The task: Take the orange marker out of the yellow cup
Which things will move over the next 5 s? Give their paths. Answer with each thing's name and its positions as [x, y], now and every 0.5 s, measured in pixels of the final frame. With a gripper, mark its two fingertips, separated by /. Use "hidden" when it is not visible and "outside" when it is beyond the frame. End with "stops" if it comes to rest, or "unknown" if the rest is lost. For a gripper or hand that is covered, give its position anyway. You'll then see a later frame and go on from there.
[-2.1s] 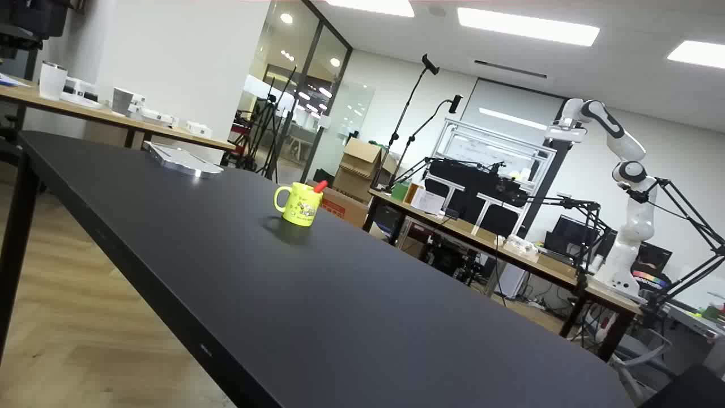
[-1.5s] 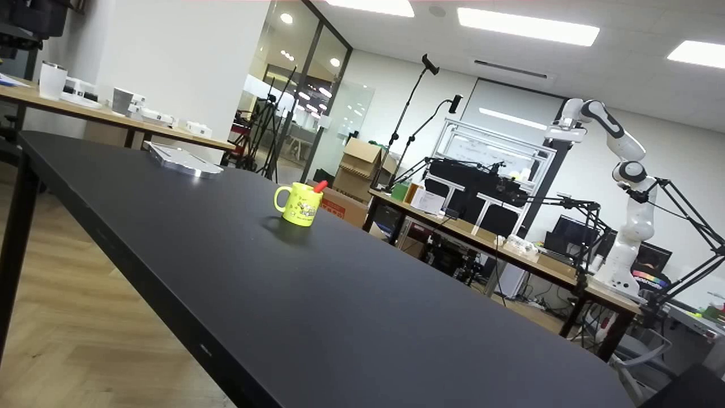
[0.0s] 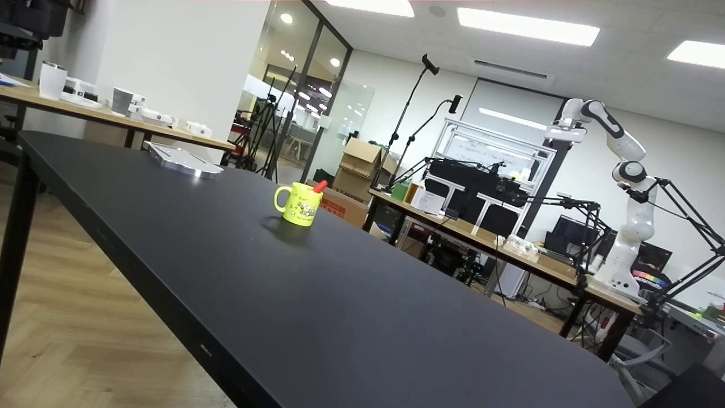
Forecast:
gripper: outside outside outside [364, 15]/outside [380, 55]/[343, 36] [388, 86]/[355, 66] [385, 93]/[355, 72] [386, 96]/[355, 76] [371, 138]/[345, 119] [349, 166]/[326, 147] [332, 180]/[310, 160]

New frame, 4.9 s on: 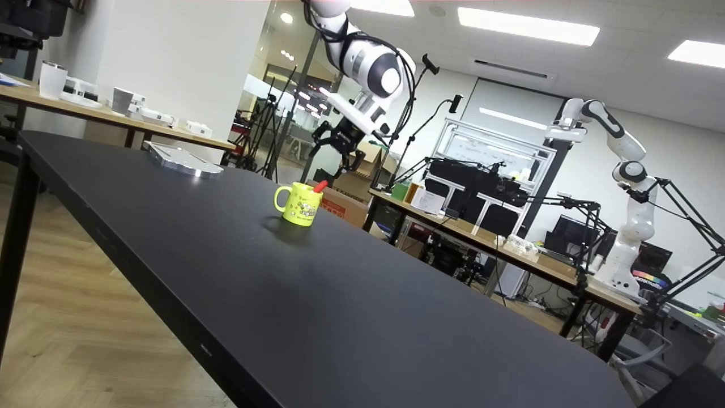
gripper: [334, 178]/[312, 158] [332, 182]/[310, 162] [331, 187]/[309, 167] [333, 189]/[311, 170] [327, 190]/[311, 177] [321, 187]/[316, 183] [323, 180]/[323, 180] [338, 155]/[334, 152] [344, 165]/[327, 152] [341, 181]/[318, 163] [337, 186]/[314, 168]

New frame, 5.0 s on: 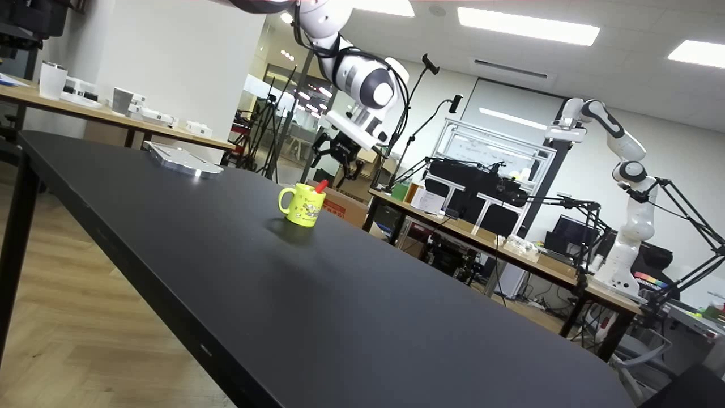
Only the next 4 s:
orange marker: [310, 199] [310, 199] [319, 187] [329, 171] [342, 159] [374, 173] [386, 208] [373, 260] [364, 289]
gripper: [337, 186]/[314, 168] [334, 191]/[314, 176] [326, 192]/[319, 186] [330, 184]/[324, 179] [355, 145]/[349, 141] [390, 149]/[383, 145] [403, 205]/[395, 200] [391, 260]/[383, 253] [384, 295]/[375, 287]

